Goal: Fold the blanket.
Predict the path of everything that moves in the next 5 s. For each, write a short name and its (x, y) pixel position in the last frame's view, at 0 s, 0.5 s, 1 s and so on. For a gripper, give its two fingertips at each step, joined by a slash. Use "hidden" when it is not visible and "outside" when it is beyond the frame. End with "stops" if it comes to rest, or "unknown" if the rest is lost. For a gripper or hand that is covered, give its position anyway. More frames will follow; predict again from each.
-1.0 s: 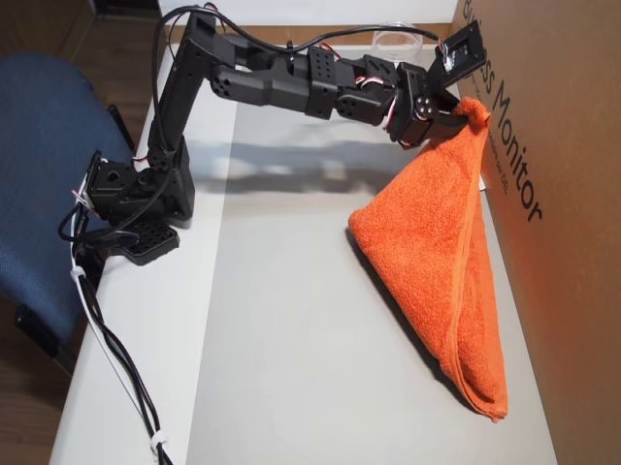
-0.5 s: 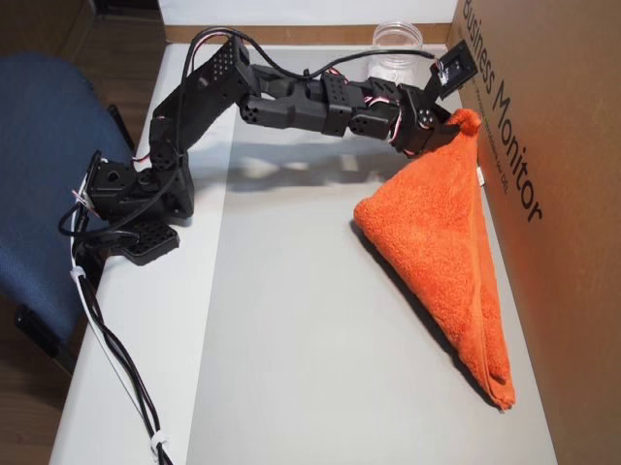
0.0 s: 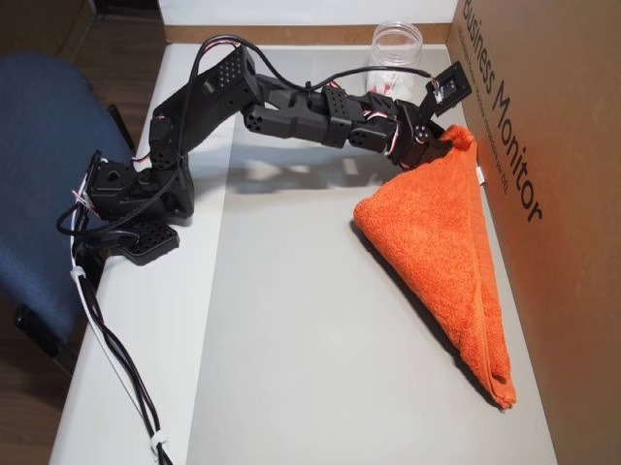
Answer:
black robot gripper: (456, 147)/(455, 141) (462, 136)/(456, 120) (467, 124)/(458, 99) (472, 111)/(459, 78) (460, 96)/(452, 73) (433, 100)/(433, 92) (409, 131)/(411, 124) (394, 132)/(395, 125) (368, 128)/(371, 122) (335, 149)/(338, 142) (305, 166)/(310, 159)

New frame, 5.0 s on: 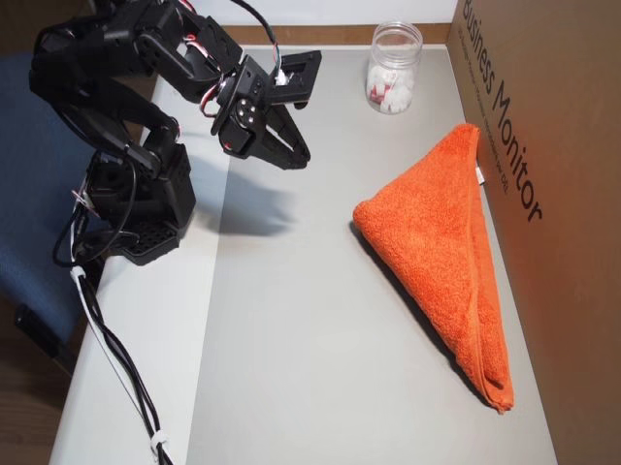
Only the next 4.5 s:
black robot gripper: (305, 166)/(310, 159) (296, 170)/(300, 163) (287, 182)/(291, 175) (284, 192)/(288, 186) (284, 200)/(287, 194) (283, 205)/(286, 199) (271, 214)/(275, 208) (255, 223)/(259, 218) (250, 226)/(254, 220) (250, 220)/(254, 214)

